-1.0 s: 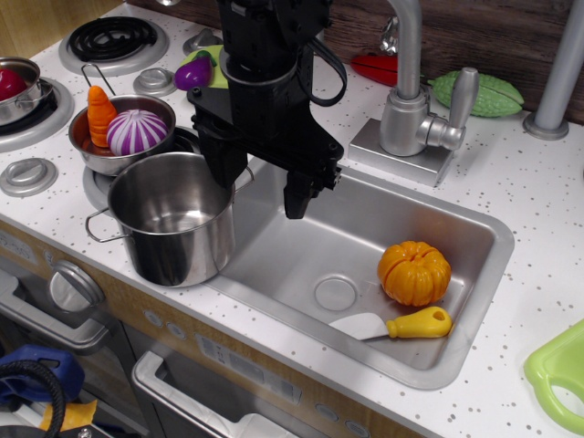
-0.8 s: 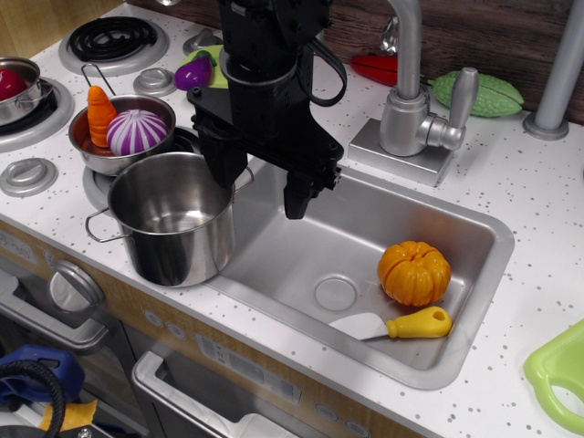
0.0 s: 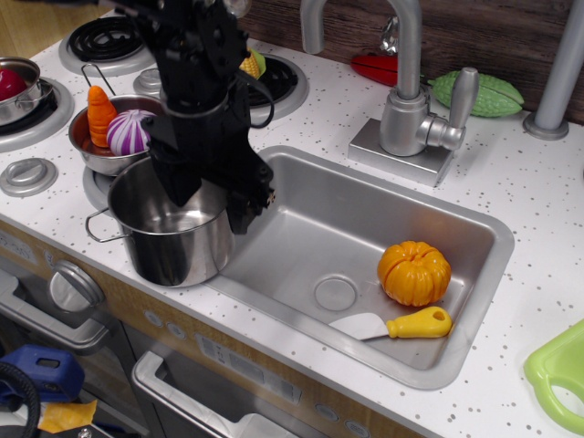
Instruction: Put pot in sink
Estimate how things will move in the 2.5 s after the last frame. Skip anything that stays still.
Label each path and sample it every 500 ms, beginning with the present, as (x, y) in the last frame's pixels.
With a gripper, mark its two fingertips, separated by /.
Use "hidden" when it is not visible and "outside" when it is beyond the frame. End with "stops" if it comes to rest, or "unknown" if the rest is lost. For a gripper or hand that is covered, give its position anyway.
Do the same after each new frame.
stainless steel pot: (173, 218) (165, 221) (151, 225) (177, 208) (239, 183) (276, 222)
black robot gripper: (179, 204)/(239, 233) (184, 229)/(224, 248) (199, 245)/(211, 253) (221, 229)/(231, 237) (282, 206)/(291, 214) (313, 243)/(322, 251)

